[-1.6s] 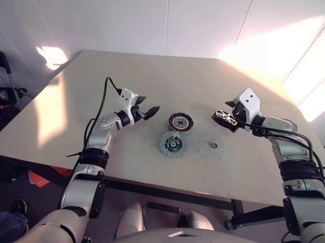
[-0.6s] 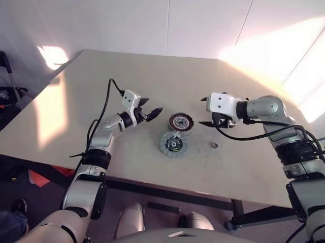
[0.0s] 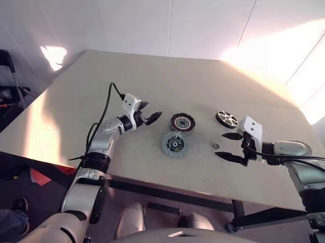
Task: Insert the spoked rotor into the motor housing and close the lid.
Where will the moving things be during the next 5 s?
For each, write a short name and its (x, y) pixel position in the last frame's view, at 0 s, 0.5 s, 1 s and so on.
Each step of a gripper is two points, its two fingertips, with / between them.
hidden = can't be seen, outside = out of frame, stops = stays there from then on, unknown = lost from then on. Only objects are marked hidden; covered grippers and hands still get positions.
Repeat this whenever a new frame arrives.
small metal ring: (216, 146) (216, 146) (216, 147) (216, 154) (226, 168) (230, 173) (225, 169) stops
grey lid with circuit board: (175, 145) (175, 145) (176, 145) (176, 145) (176, 146) (177, 146) (172, 145) (174, 144) (173, 143) (174, 141) (174, 128)
left gripper: (149, 103)/(162, 112) (148, 103)/(162, 112) (148, 102)/(162, 112) (148, 102)/(161, 112) (147, 103)/(161, 112) (147, 103)/(160, 112) (146, 103)/(159, 113) (144, 103)/(157, 111) (143, 103)/(157, 111) (142, 102)/(156, 111) (144, 105)/(158, 114)
right gripper: (221, 135)/(214, 153) (220, 139)/(214, 151) (218, 142)/(215, 150) (216, 151)/(214, 157) (226, 164)/(224, 171) (229, 168)/(227, 182) (208, 123)/(207, 141) (187, 114)/(189, 134) (180, 116)/(182, 133) (181, 120)/(183, 131) (186, 120)/(186, 129)

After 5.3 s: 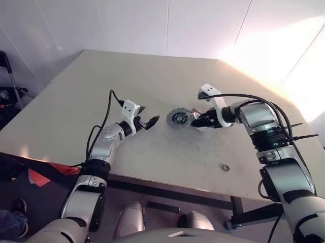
motor housing with copper coils: (200, 119) (200, 124) (194, 129) (178, 128) (188, 132) (190, 129) (188, 129) (185, 129) (188, 129) (191, 131) (191, 131)
grey lid with circuit board: (180, 118) (180, 121) (175, 126) (167, 142) (188, 153) (200, 153) (199, 152) (198, 151) (200, 151) (203, 153) (203, 154)
left gripper: (146, 107)/(160, 116) (143, 108)/(158, 117) (142, 108)/(157, 117) (142, 109)/(156, 117) (142, 109)/(156, 117) (143, 110)/(157, 119) (143, 111)/(158, 120) (144, 112)/(158, 121) (147, 113)/(161, 122) (153, 115)/(166, 125) (153, 115)/(166, 125)
right gripper: (193, 119)/(190, 125) (191, 123)/(188, 127) (185, 128)/(182, 132) (177, 128)/(178, 137) (191, 129)/(196, 140) (193, 125)/(201, 139) (188, 123)/(198, 139) (184, 120)/(196, 139) (199, 120)/(207, 140) (225, 154)/(222, 176) (229, 160)/(224, 180)

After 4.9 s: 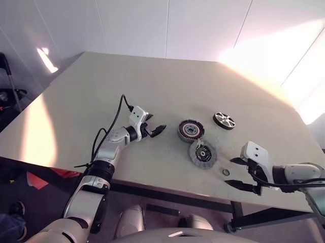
small metal ring: (225, 172) (224, 170) (222, 167) (220, 167) (220, 167) (212, 146) (198, 126) (190, 126) stops
left gripper: (153, 115)/(167, 125) (152, 115)/(165, 125) (151, 115)/(164, 125) (150, 115)/(163, 125) (149, 115)/(162, 125) (150, 114)/(162, 124) (148, 113)/(161, 122) (145, 112)/(159, 122) stops
right gripper: (230, 160)/(224, 181) (229, 159)/(224, 176) (228, 158)/(224, 171) (222, 160)/(219, 172) (218, 162)/(216, 171) (210, 142)/(209, 148) (197, 122)/(195, 127) (190, 121)/(187, 127) (189, 122)/(186, 128) (187, 121)/(184, 130) (187, 118)/(184, 126)

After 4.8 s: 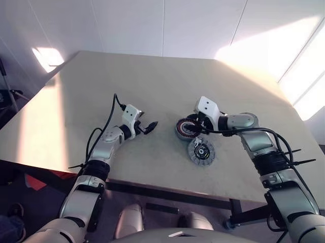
spoked rotor: (221, 119) (221, 119) (221, 119) (221, 119) (220, 118) (215, 118) (199, 118) (187, 119) (188, 125) (183, 129) (184, 129)
right gripper: (187, 117)/(184, 127) (187, 119)/(184, 125) (189, 120)/(187, 122) (241, 110)/(232, 111) (231, 116)/(226, 115) (220, 121)/(217, 119) (204, 122)/(201, 119) (191, 124)/(189, 121) (192, 129)/(190, 126) (193, 126)/(190, 121) (204, 104)/(201, 105)

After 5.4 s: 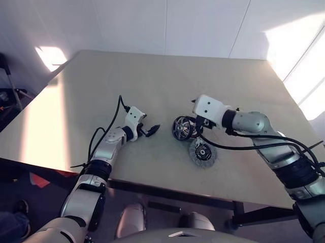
spoked rotor: (183, 128) (183, 128) (182, 128) (184, 126) (188, 124) (190, 123) (189, 125) stops
right gripper: (191, 101)/(185, 117) (173, 107)/(171, 124) (176, 117)/(175, 134) (177, 115)/(177, 133) (182, 113)/(181, 131) (187, 114)/(184, 130) (187, 118)/(183, 133) (189, 113)/(186, 129) (191, 117)/(187, 133) (206, 109)/(211, 128) (185, 100)/(187, 113)

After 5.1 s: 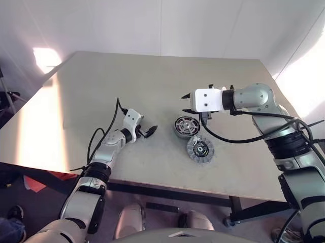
motor housing with copper coils: (187, 128) (187, 128) (187, 128) (186, 127) (186, 127) (189, 129) (180, 133) (177, 134) (179, 135) (181, 136) (181, 136)
grey lid with circuit board: (200, 149) (200, 149) (200, 149) (200, 149) (201, 149) (211, 145) (206, 141) (203, 139) (205, 140) (207, 141) (209, 140)
spoked rotor: (187, 126) (187, 126) (187, 126) (186, 126) (186, 126) (190, 127) (181, 131) (177, 132) (179, 133) (181, 134) (181, 135)
left gripper: (144, 116)/(157, 126) (145, 117)/(158, 126) (144, 117)/(157, 127) (144, 118)/(157, 127) (144, 118)/(157, 127) (144, 118)/(157, 127) (143, 117)/(157, 127) (144, 118)/(158, 127) (147, 119)/(160, 129) (149, 120)/(162, 130) (150, 120)/(163, 131)
right gripper: (181, 98)/(182, 110) (179, 115)/(180, 127) (177, 124)/(179, 136) (182, 127)/(184, 139) (186, 130)/(188, 141) (196, 135)/(201, 146) (188, 135)/(197, 148) (187, 133)/(195, 146) (195, 141)/(199, 147) (203, 150)/(202, 149) (204, 140)/(202, 137)

